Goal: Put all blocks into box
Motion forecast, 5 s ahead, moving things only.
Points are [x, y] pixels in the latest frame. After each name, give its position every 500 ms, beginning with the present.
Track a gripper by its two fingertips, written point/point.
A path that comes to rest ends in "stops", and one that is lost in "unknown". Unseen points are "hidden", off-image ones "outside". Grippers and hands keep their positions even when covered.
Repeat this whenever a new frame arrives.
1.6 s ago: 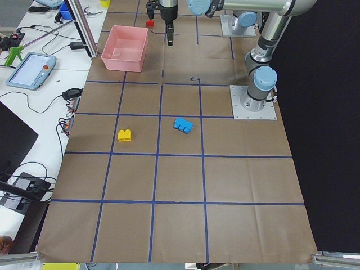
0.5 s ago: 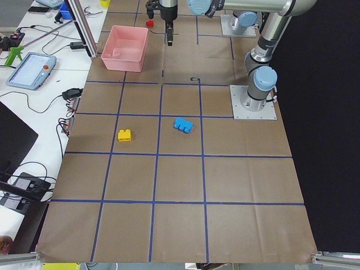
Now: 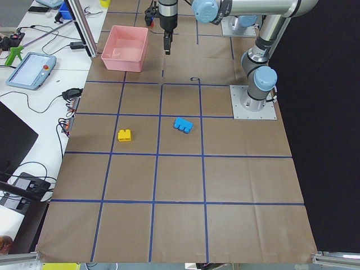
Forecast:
robot's left gripper: [168, 58]/[171, 46] [174, 87]/[181, 73] [182, 102]/[191, 89] [180, 115]/[189, 103] [176, 122]/[184, 110] [176, 126]/[183, 114] [178, 130]/[184, 118] [178, 130]/[184, 118] [176, 129]/[183, 118] [176, 129]/[182, 120] [177, 129]/[182, 121]
robot's right gripper: outside outside outside outside outside outside outside [173, 3]/outside [172, 6]/[173, 1] [172, 9]/[172, 4] [171, 11]/[172, 6]

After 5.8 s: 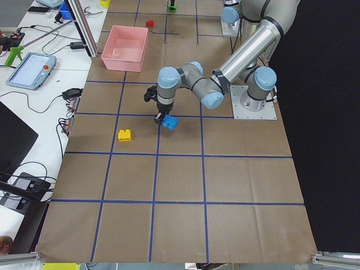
blue block: [168, 121] [141, 96] [127, 64] [125, 49] hidden hidden hidden hidden hidden hidden hidden
robot's left gripper: [156, 120]/[162, 112] [134, 100]/[138, 91] [120, 68]/[121, 59] [121, 49]/[120, 41] [120, 52]/[119, 45] [120, 53]/[118, 42] [118, 50]/[117, 38] [114, 63]/[116, 51] [110, 89]/[114, 75] [120, 126]/[120, 110] [124, 135]/[122, 120]
robot's right gripper: [171, 12]/[172, 7] [172, 12]/[172, 8] [170, 8]/[170, 4] outside outside outside [144, 6]/[143, 4] [138, 24]/[138, 23] [132, 29]/[131, 28] [131, 27]/[131, 25] [133, 14]/[132, 9]

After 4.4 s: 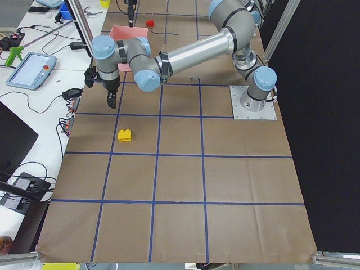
yellow block: [124, 135] [124, 135] [124, 135] [124, 135] [124, 135] [124, 134] [124, 134] [125, 121] [126, 89] [127, 56] [126, 46]
robot's left gripper: [117, 117]/[118, 101] [125, 135]/[122, 119] [126, 137]/[124, 123] [128, 141]/[127, 128] [126, 142]/[125, 129] [125, 142]/[124, 131] [124, 141]/[124, 132] [121, 130]/[121, 121] [117, 94]/[117, 85] [125, 58]/[123, 50] [131, 45]/[129, 38]
robot's right gripper: [131, 28]/[131, 26] [131, 19]/[130, 14] [141, 6]/[141, 0] [148, 8]/[149, 1] [152, 18]/[154, 11] [152, 26]/[154, 19] [151, 28]/[152, 21] [151, 28]/[153, 24] [150, 23]/[150, 21] [148, 12]/[149, 9] [146, 3]/[147, 1]

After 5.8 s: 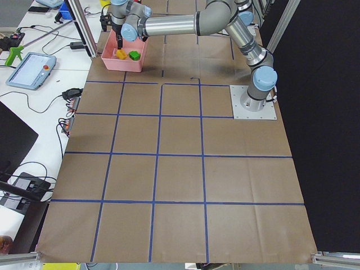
robot's left gripper: [120, 49]/[118, 39] [119, 51]/[118, 39] [129, 59]/[129, 46] [154, 51]/[153, 38] [164, 40]/[165, 28] stops
robot's right gripper: [139, 7]/[139, 5] [136, 15]/[137, 14] [132, 28]/[133, 27] [131, 30]/[133, 27] [141, 24]/[142, 21] [157, 11]/[157, 6] [169, 3]/outside [178, 1]/outside stops

